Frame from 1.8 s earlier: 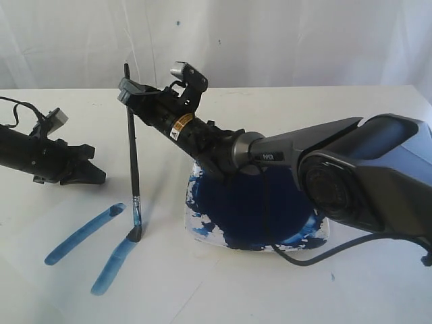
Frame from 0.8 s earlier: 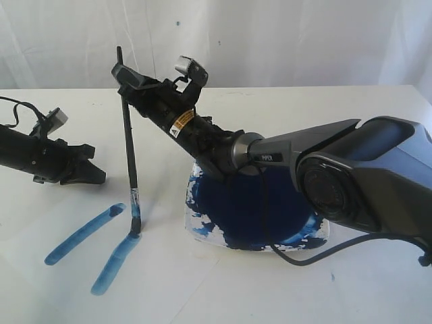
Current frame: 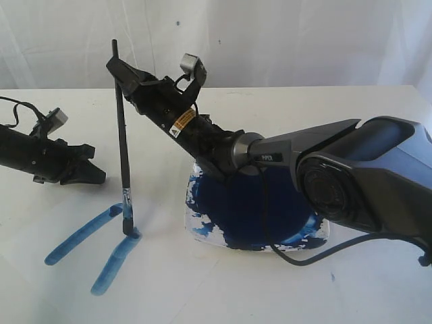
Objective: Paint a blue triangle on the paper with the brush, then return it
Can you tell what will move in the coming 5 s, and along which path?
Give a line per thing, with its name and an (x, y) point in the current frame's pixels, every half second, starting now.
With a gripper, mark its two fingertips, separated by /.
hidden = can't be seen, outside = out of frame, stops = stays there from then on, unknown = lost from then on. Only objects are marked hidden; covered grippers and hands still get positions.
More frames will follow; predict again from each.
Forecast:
black-handled paintbrush: (123, 138) (118, 145) (148, 124) (148, 119) (145, 118) (141, 118) (138, 117) (135, 116) (135, 117) (131, 125) (123, 142)
robot's left gripper: (92, 160)/(93, 159) (92, 160)/(93, 159) (92, 160)/(93, 159) (92, 160)/(93, 159) (92, 160)/(93, 159) (91, 160)/(93, 159) (91, 160)/(93, 159) (91, 160)/(93, 159) (82, 156)/(83, 156) (44, 120)/(46, 121) (19, 156)/(21, 157)
robot's right gripper: (109, 59)/(112, 61) (101, 66)/(104, 68) (137, 45)/(138, 48) (141, 38)/(143, 40) (146, 41)/(147, 45) (130, 53)/(131, 56) (128, 43)/(129, 46) (127, 38)/(127, 41) (127, 38)/(127, 41) (121, 44)/(121, 47) (110, 65)/(111, 67)

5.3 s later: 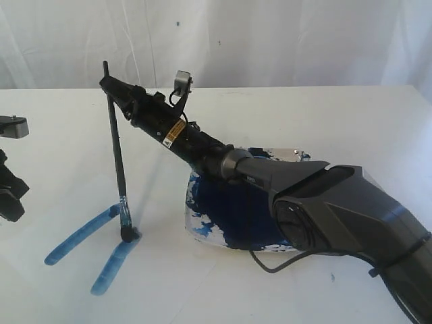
black-handled paintbrush: (117, 153) (118, 142) (122, 134) (120, 134) (112, 141) (102, 149) (89, 157) (74, 164) (59, 178) (43, 215) (28, 235)
robot's left gripper: (18, 176)/(20, 176) (17, 178)/(20, 178) (17, 179)/(20, 180) (17, 179)/(19, 180) (15, 179)/(18, 180) (8, 177)/(10, 178) outside outside outside outside outside
robot's right gripper: (102, 78)/(103, 80) (104, 71)/(107, 73) (110, 63)/(114, 65) (104, 66)/(108, 68) (79, 73)/(82, 74) (60, 83)/(64, 84) (49, 85)/(53, 86) (26, 95)/(29, 96) outside/(1, 109) outside outside

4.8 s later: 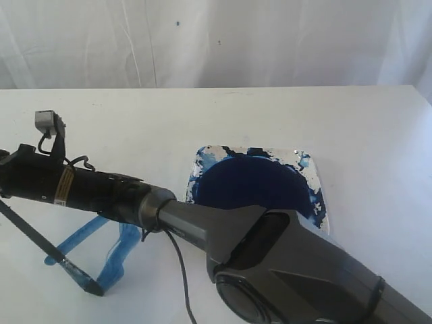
black-handled paintbrush: (30, 233) (24, 238) (62, 159) (78, 143) (76, 132) (61, 125) (66, 115) (71, 110) (68, 117) (70, 132) (78, 146)
robot's right gripper: outside outside (0, 82)/(2, 84) (35, 62)/(36, 65) (23, 50)/(24, 53) (32, 31)/(32, 35) (48, 19)/(47, 23) (52, 18)/(51, 22) (46, 24)/(45, 28) (45, 45)/(46, 49) (43, 67)/(45, 70)

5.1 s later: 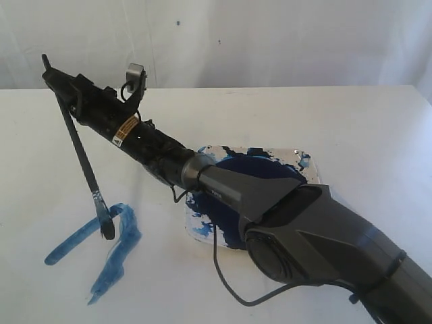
black-handled paintbrush: (79, 148) (59, 163) (49, 172) (59, 167) (56, 169) (55, 175) (55, 182) (55, 189) (62, 198) (68, 206) (62, 196)
robot's right gripper: (43, 70)/(45, 73) (22, 93)/(26, 96) (40, 89)/(45, 92) (59, 86)/(64, 89) (51, 91)/(56, 93) (55, 103)/(60, 105) (48, 107)/(53, 109) (27, 113)/(34, 114) (29, 128)/(35, 128) (28, 135)/(34, 134) (31, 120)/(37, 121)

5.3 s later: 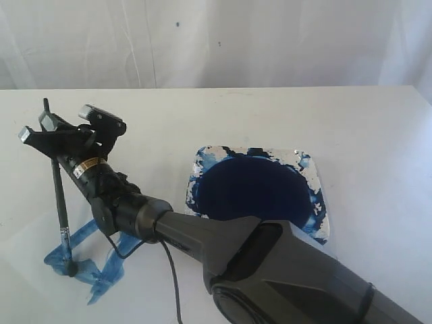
black-handled paintbrush: (59, 189) (66, 181) (75, 154) (84, 122) (99, 84) (116, 57) (132, 40) (161, 38) (194, 33) (216, 17) (182, 13)
robot's right gripper: (40, 115)/(46, 116) (65, 104)/(70, 106) (87, 90)/(91, 93) (97, 54)/(101, 57) (111, 2)/(115, 6) outside outside outside outside outside outside

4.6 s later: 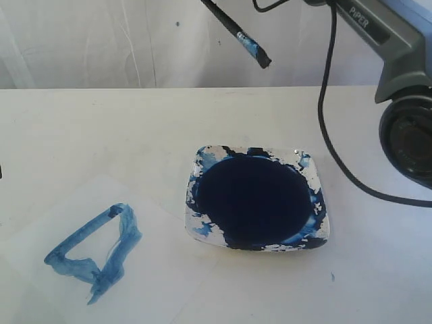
black-handled paintbrush: (219, 14) (173, 13) (133, 17) (105, 30) (99, 45) (121, 81) (182, 105) (267, 115) (304, 126) (304, 141) (304, 156)
robot's right gripper: outside outside outside outside outside outside (216, 25)/(222, 28) (299, 56)/(303, 60) (333, 73)/(337, 77) (332, 92)/(337, 96) (332, 108)/(337, 112)

